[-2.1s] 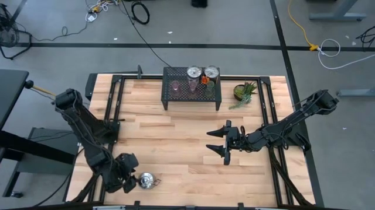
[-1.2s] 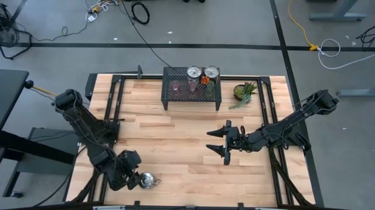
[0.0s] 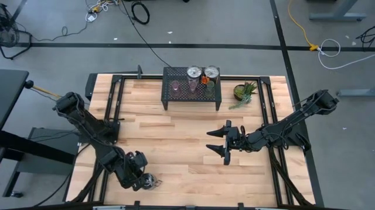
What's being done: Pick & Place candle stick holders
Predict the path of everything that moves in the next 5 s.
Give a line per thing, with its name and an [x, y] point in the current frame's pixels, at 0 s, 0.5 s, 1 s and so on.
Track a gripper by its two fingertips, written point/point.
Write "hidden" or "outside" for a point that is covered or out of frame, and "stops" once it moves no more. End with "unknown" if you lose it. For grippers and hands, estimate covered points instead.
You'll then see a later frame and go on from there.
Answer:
glass jar with silver lid: [149, 181] [149, 182] [150, 178] [150, 166] [152, 141] [151, 108] [154, 83] [165, 73] [170, 72] [173, 73] [176, 73]
robot's left gripper: [142, 173]/[144, 177] [142, 171]/[142, 171] [143, 165]/[143, 165] [145, 159]/[145, 159] [149, 133]/[149, 133] [144, 99]/[144, 99] [147, 73]/[147, 73] [157, 64]/[157, 64] [163, 64]/[163, 64] [167, 66]/[167, 66] [169, 68]/[169, 68]

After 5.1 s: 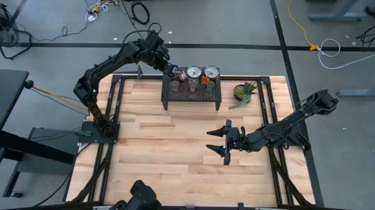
robot's left gripper: [169, 68]/[169, 68] [169, 69]/[170, 69] [170, 68]/[171, 68] [172, 67]/[173, 68] [173, 64]/[176, 66] [160, 61]/[162, 65] [133, 98]/[133, 103] [136, 100]/[136, 104] [148, 107]/[148, 111] [151, 116]/[151, 120] [151, 117]/[151, 121]
robot's right gripper: [206, 144]/[207, 133] [206, 144]/[207, 133] [206, 144]/[207, 133] [206, 144]/[207, 133] [206, 144]/[207, 133] [207, 140]/[210, 128] [239, 100]/[245, 91] [233, 110]/[237, 103] [229, 109]/[234, 102] [223, 112]/[227, 105] [223, 113]/[226, 105]

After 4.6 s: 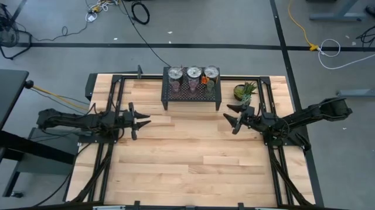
robot's left gripper: [151, 117]/[151, 121] [151, 117]/[151, 121] [146, 121]/[146, 125] [145, 121]/[145, 126] [145, 121]/[145, 125] [146, 119]/[145, 124] [146, 119]/[145, 124] [145, 120]/[145, 125] [146, 132]/[145, 136] stops
robot's right gripper: [223, 113]/[227, 105] [223, 113]/[226, 105] [234, 106]/[237, 99] [263, 94]/[261, 88] [272, 88]/[269, 83] [265, 97]/[261, 91] [249, 141]/[243, 129] [240, 113]/[242, 103] stops

